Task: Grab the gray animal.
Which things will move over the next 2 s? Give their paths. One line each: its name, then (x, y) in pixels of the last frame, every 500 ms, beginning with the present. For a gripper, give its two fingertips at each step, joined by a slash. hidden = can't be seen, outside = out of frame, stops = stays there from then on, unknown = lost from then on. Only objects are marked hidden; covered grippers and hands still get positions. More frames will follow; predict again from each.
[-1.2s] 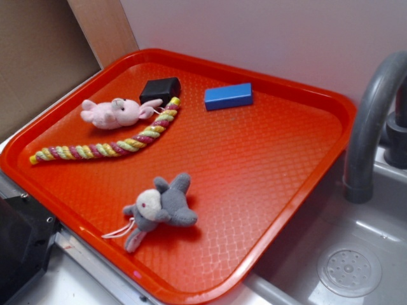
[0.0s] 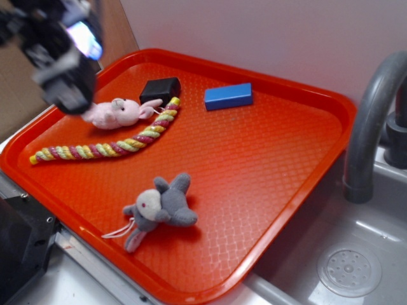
gray plush animal: (160, 208) (160, 208) (160, 208) (152, 189) (144, 170)
robot's right gripper: (104, 57)/(95, 95) (155, 148)/(147, 197) (151, 185)/(143, 233) (168, 205)/(163, 250) (161, 198)/(158, 234)

